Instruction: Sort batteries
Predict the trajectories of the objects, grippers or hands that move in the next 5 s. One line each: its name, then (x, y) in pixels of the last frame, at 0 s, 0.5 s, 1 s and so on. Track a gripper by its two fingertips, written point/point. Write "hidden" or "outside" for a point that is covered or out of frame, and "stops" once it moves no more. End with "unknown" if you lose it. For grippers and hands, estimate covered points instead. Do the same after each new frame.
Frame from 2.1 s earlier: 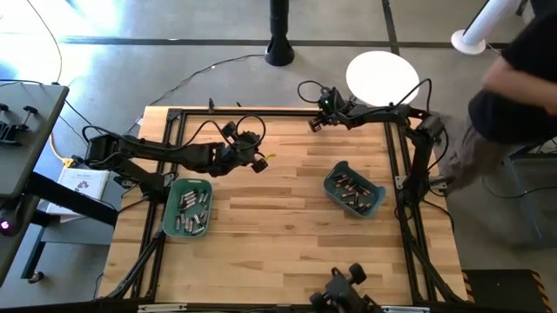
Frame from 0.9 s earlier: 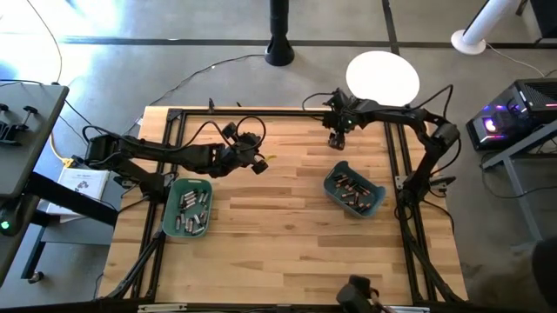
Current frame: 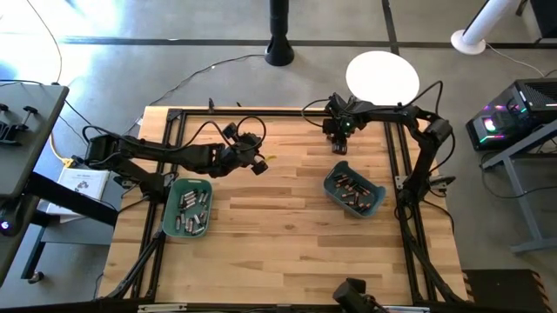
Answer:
blue bin of batteries: (354, 190) (354, 190) (354, 190) (354, 190) (354, 190) (355, 190) (349, 185) (333, 167) (319, 147) (311, 136) (309, 133)
robot's left gripper: (260, 138)/(261, 138) (257, 141)/(257, 141) (259, 140)/(259, 140) (266, 169)/(266, 169) (264, 200)/(264, 200) (250, 243)/(250, 243) (253, 236)/(253, 236) stops
robot's right gripper: (333, 144)/(334, 138) (329, 137)/(329, 136) (354, 189)/(355, 188) (354, 197)/(359, 192) (354, 206)/(357, 195) (370, 221)/(371, 211) (353, 215)/(353, 214) (330, 190)/(330, 190) (314, 169)/(314, 169) (300, 156)/(300, 155) (297, 154)/(298, 152)

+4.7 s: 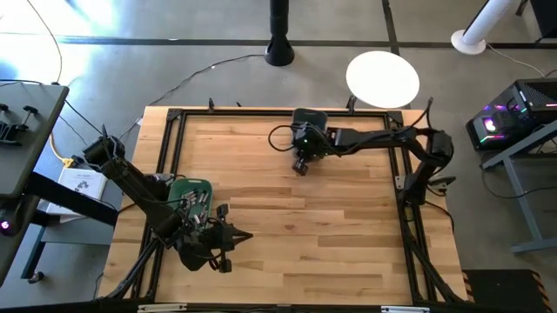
green bin of batteries: (188, 208) (188, 208) (188, 208) (188, 208) (188, 208) (188, 208) (188, 208) (188, 207) (206, 198) (228, 185) (256, 158)
robot's left gripper: (253, 236)/(253, 236) (254, 235)/(254, 235) (254, 238)/(254, 238) (260, 230)/(260, 230) (251, 214)/(249, 224) (186, 245)/(186, 256) (186, 234)/(187, 244) (190, 230)/(189, 236) (202, 228)/(202, 229) (232, 214)/(232, 214) (254, 178)/(254, 178)
robot's right gripper: (296, 153)/(296, 153) (297, 152)/(300, 148) (289, 148)/(295, 140) (287, 136)/(292, 127) (292, 184)/(292, 172) (312, 241)/(311, 228) (324, 242)/(324, 229) (325, 241)/(326, 228) (335, 244)/(336, 231) stops

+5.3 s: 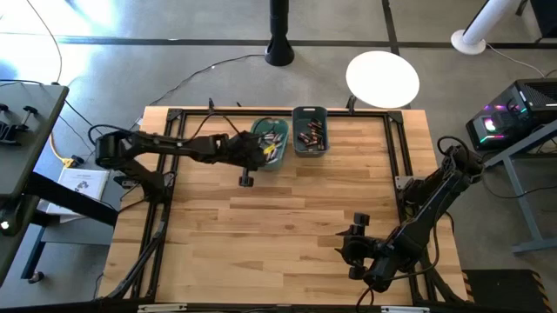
green bin of batteries: (268, 144) (273, 134) stops
robot's left gripper: (265, 164)/(265, 164) (278, 155)/(278, 155) (285, 147)/(284, 151) (266, 144)/(266, 152) (259, 150)/(261, 155) (257, 146)/(258, 151) (256, 142)/(258, 147) (225, 130)/(228, 135) (197, 136)/(200, 141) (203, 144)/(205, 149) (216, 155)/(217, 160)
robot's right gripper: (335, 247)/(337, 235) (335, 248)/(336, 235) (333, 249)/(335, 236) (334, 193)/(338, 184) (332, 152)/(332, 151) (324, 151)/(324, 151) (333, 155)/(333, 155) (345, 173)/(345, 172) (348, 188)/(348, 188) stops

